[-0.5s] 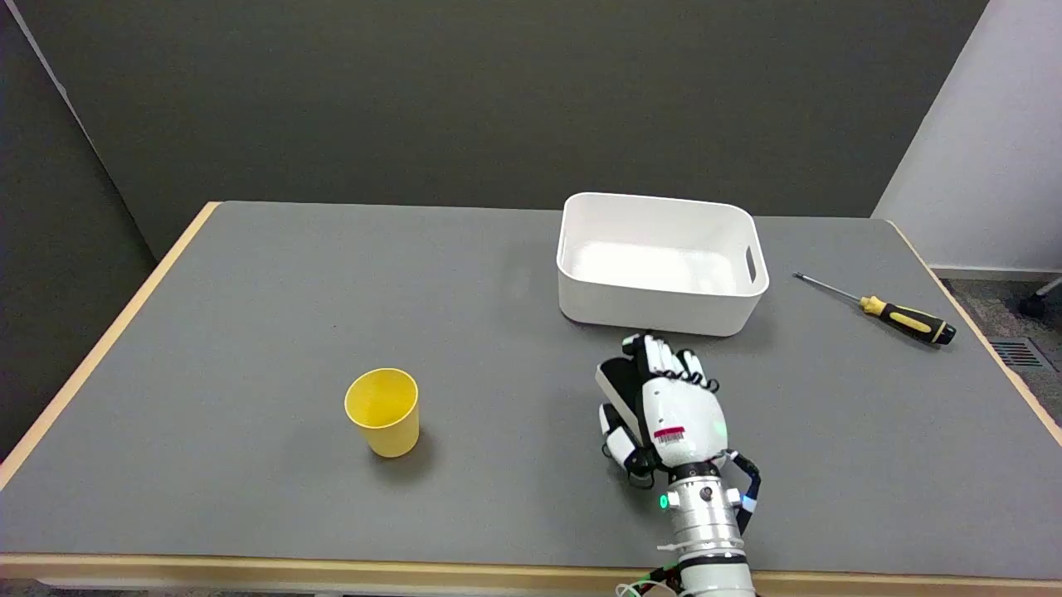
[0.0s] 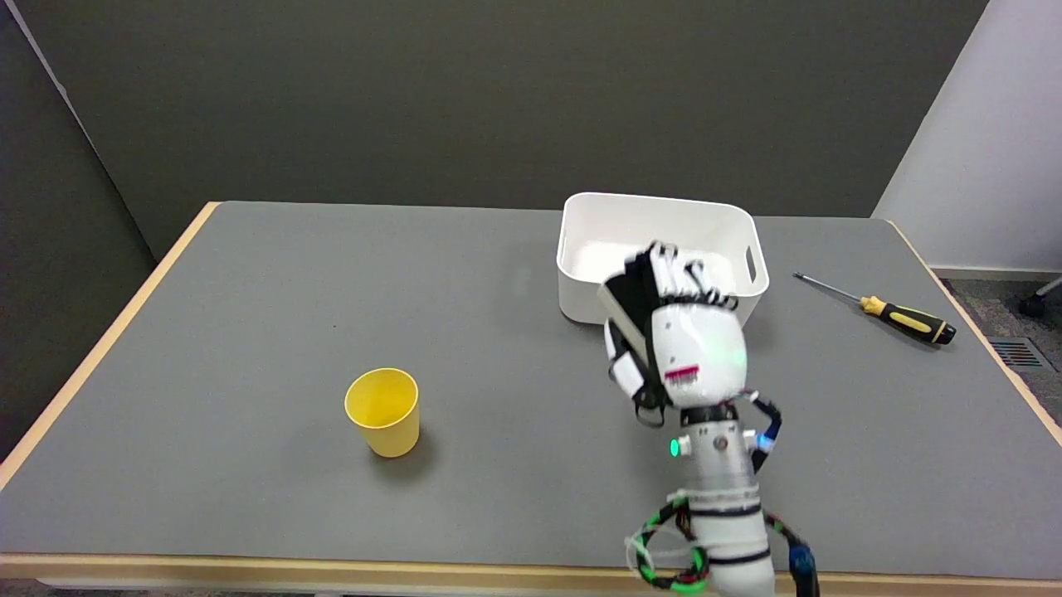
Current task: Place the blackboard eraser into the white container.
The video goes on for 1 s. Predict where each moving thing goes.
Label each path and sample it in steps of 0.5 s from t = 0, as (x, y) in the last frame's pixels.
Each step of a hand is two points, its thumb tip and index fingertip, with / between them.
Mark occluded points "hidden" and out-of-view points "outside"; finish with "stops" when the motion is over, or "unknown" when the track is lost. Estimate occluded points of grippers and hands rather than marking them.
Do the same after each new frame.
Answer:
blackboard eraser: (639, 320) (659, 221) (667, 204)
robot hand: (609, 327)/(639, 262) (632, 232)/(652, 169) (652, 216)/(667, 164)

